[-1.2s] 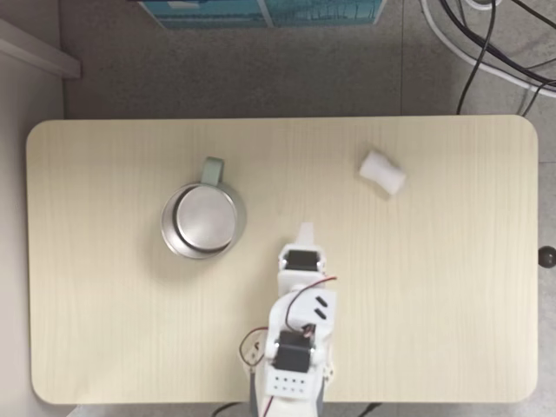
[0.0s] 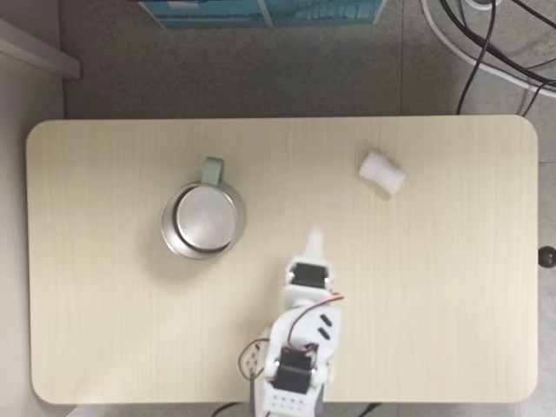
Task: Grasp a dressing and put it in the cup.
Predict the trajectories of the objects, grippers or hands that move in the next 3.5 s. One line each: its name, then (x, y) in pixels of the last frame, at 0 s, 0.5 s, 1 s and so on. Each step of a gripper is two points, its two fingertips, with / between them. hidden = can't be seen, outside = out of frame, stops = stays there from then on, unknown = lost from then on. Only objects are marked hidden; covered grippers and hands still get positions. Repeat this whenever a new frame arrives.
white gauze dressing roll: (382, 173) (382, 173) (382, 173) (382, 173) (350, 188) (317, 204) (237, 218) (189, 223)
white robot gripper: (316, 229)/(315, 235) (353, 200)/(348, 215) (387, 165)/(377, 190) (388, 161)/(377, 188) (356, 176)/(349, 200) (325, 191)/(321, 212) (238, 202)/(242, 222) (188, 210)/(197, 228)

